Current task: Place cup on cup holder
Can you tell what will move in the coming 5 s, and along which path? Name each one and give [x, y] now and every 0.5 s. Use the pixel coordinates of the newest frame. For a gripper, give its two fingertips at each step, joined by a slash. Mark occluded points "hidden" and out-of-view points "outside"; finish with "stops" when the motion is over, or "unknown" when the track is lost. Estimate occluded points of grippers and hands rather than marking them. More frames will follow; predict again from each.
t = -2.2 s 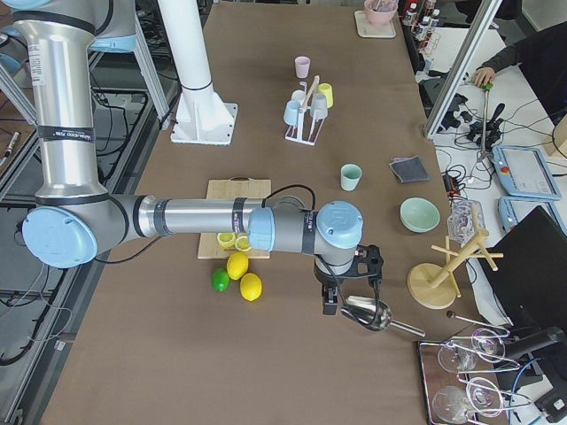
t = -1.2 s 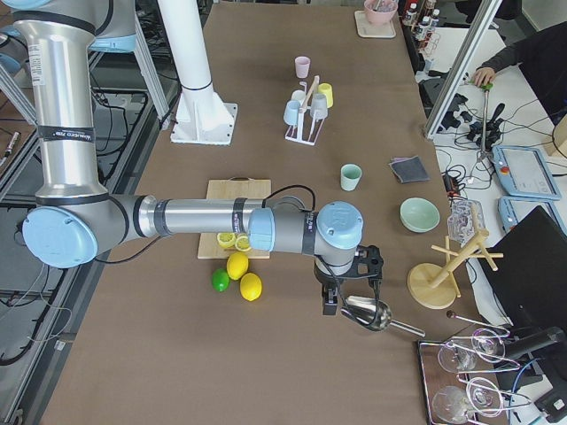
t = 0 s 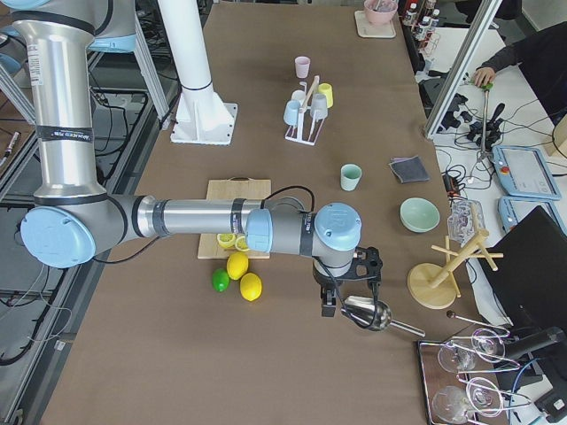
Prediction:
robot's left gripper: outside/[309, 2] outside/[309, 2] outside/[308, 2] outside/[308, 3] outside/[308, 3] outside/[308, 3] outside/[310, 3] outside/[318, 0] outside/[322, 6] [319, 11]/[318, 24] [317, 17]/[314, 30]
robot's right gripper: [327, 275]/[327, 309] [326, 275]/[325, 309] [324, 276]/[323, 311] [324, 277]/[322, 312] [323, 278]/[322, 312] [325, 272]/[325, 306] [328, 231]/[332, 261] [331, 189]/[337, 212] [339, 165]/[348, 185] [365, 149]/[374, 167] [386, 135]/[397, 151]

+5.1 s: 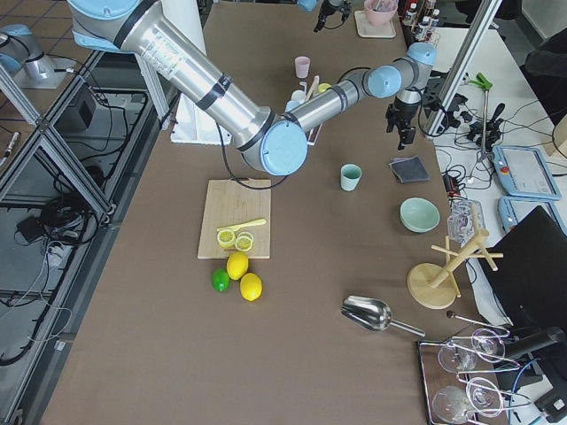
robot's left gripper: [318, 18]/[314, 31] [322, 25]/[315, 36] [320, 40]/[313, 50] [320, 49]/[312, 58] [316, 55]/[309, 64] [313, 58]/[307, 67] [309, 60]/[303, 69] [305, 59]/[299, 68] [301, 60]/[297, 67] stops
robot's right gripper: [389, 133]/[400, 149] [394, 131]/[406, 146] [388, 146]/[400, 160] [380, 157]/[392, 171] [368, 158]/[378, 173] [359, 164]/[369, 179] [351, 170]/[361, 185] [346, 174]/[356, 189] stops

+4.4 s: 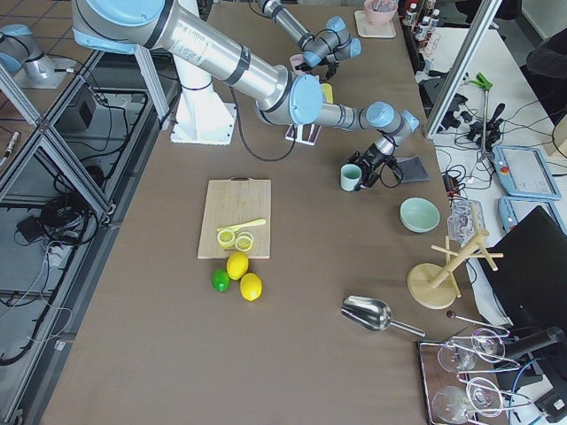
mint green cup: [351, 177] [349, 177] [349, 176] [357, 169] [364, 158] [369, 141] [371, 131] hidden hidden hidden hidden
pink cup: [299, 65] [301, 61] [304, 58] [325, 58] [331, 56] [314, 49] [305, 49] [304, 57] [304, 64] [304, 70] [304, 76]
robot's left gripper: [299, 60]/[295, 68] [299, 60]/[294, 67] [306, 54]/[302, 61] [332, 54]/[326, 59] [337, 53]/[329, 56] [318, 53]/[308, 54] [309, 47]/[299, 49] [308, 56]/[299, 58] [309, 65]/[300, 67] [309, 71]/[300, 74] [310, 75]/[300, 78]
robot's right gripper: [344, 175]/[355, 190] [343, 176]/[353, 190] [342, 177]/[350, 188] [346, 172]/[354, 183] [363, 158]/[371, 170] [367, 143]/[375, 154] [376, 127]/[384, 139] [388, 122]/[397, 134] [390, 116]/[400, 129] [366, 98]/[376, 111] [355, 89]/[367, 101]

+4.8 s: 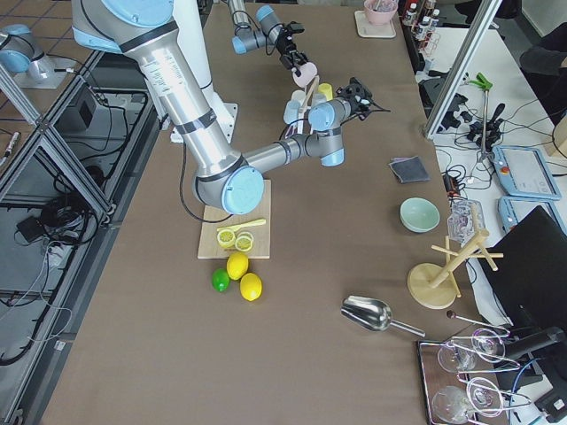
mint green cup: hidden hidden hidden [327, 92] [326, 95] [323, 98] [321, 104] [319, 113] hidden hidden hidden
pink cup: [305, 74] [303, 79] [302, 84] stops
robot's left gripper: [310, 74]/[300, 77] [311, 75]/[302, 78] [312, 75]/[303, 79] [313, 74]/[300, 78] [308, 58]/[295, 61] [315, 36]/[306, 41] [310, 11]/[313, 16] [305, 1]/[309, 9] outside outside outside
robot's right gripper: [358, 92]/[369, 105] [345, 83]/[356, 95] [330, 81]/[341, 93] [326, 84]/[337, 95] [326, 87]/[337, 98] [320, 88]/[332, 99] [319, 90]/[330, 101] [318, 89]/[333, 105] [343, 93]/[358, 110] [370, 113]/[381, 130] [371, 129]/[378, 146]

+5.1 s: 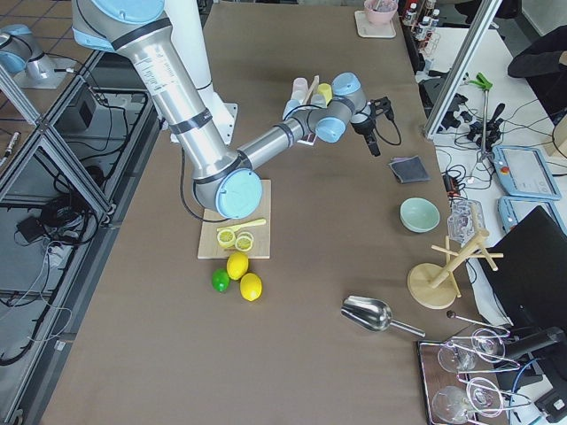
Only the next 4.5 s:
robot's right gripper: [372, 137]/[378, 154] [370, 182]/[378, 198] [343, 232]/[351, 256] [315, 274]/[321, 307] [312, 288]/[316, 322] [315, 284]/[320, 317] [316, 282]/[319, 316] [318, 280]/[320, 314] [320, 277]/[323, 310] [320, 276]/[323, 310]

